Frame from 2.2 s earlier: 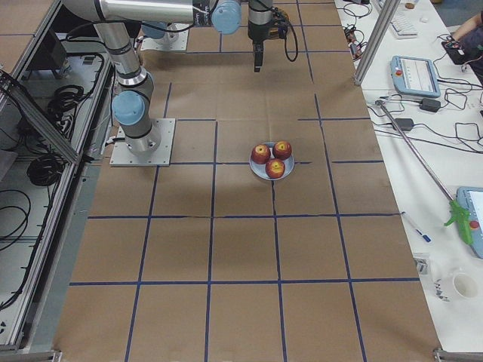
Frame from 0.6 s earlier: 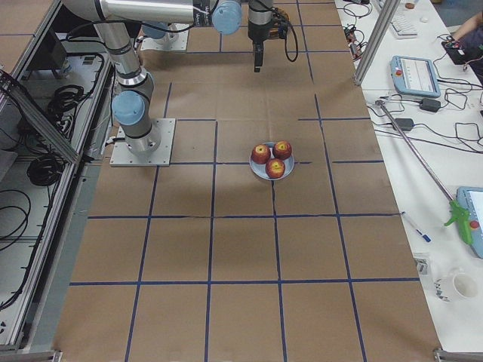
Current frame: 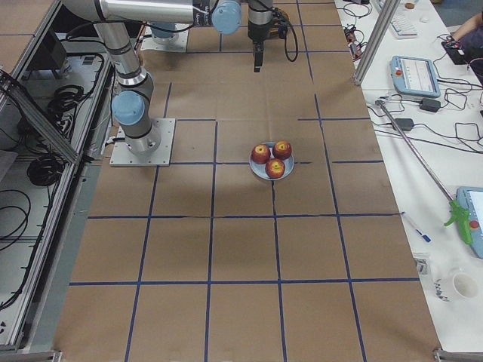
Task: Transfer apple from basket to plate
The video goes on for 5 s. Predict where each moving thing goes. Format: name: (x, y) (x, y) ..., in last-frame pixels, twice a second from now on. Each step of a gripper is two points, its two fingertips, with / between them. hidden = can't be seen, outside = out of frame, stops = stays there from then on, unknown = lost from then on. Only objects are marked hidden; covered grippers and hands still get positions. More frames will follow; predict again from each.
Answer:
robot's left gripper: outside/(249, 4) (263, 8)/(259, 16) (268, 12)/(265, 20) (268, 18)/(265, 25) (272, 17)/(269, 22) (279, 24)/(276, 29) (278, 57)/(276, 63) (275, 72)/(272, 78) (273, 73)/(271, 80) (279, 49)/(277, 60) outside/(271, 5)

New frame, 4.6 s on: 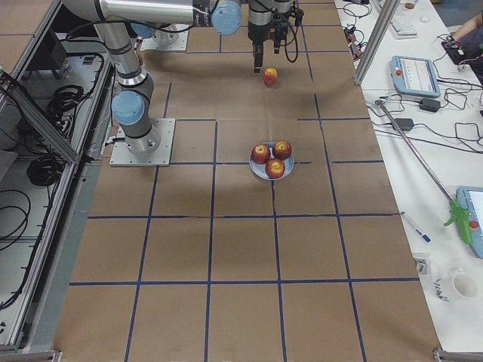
red-yellow apple: (270, 77) (270, 77) (270, 77) (270, 77) (270, 77) (270, 77) (270, 76) (271, 76) (273, 71) (277, 67) (279, 95)
robot's left gripper: (279, 42)/(277, 52) outside outside outside stops
robot's right gripper: (256, 57)/(257, 72) (257, 56)/(257, 71) (260, 48)/(261, 62) (261, 45)/(263, 58) (265, 60)/(267, 71) (268, 69)/(270, 80) (268, 73)/(271, 84) (268, 75)/(271, 84) (273, 71)/(274, 78) (276, 65)/(278, 73) (280, 86)/(282, 94)

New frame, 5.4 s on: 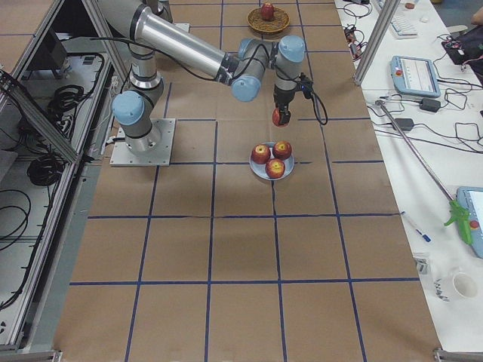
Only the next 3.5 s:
red-yellow apple: (281, 118) (278, 140) (275, 146) stops
robot's right gripper: (278, 115)/(281, 125) (275, 141)/(279, 151) (272, 146)/(276, 157) (270, 144)/(276, 159) (273, 127)/(280, 143) (269, 87)/(274, 103) (256, 63)/(259, 78) (254, 58)/(257, 73)

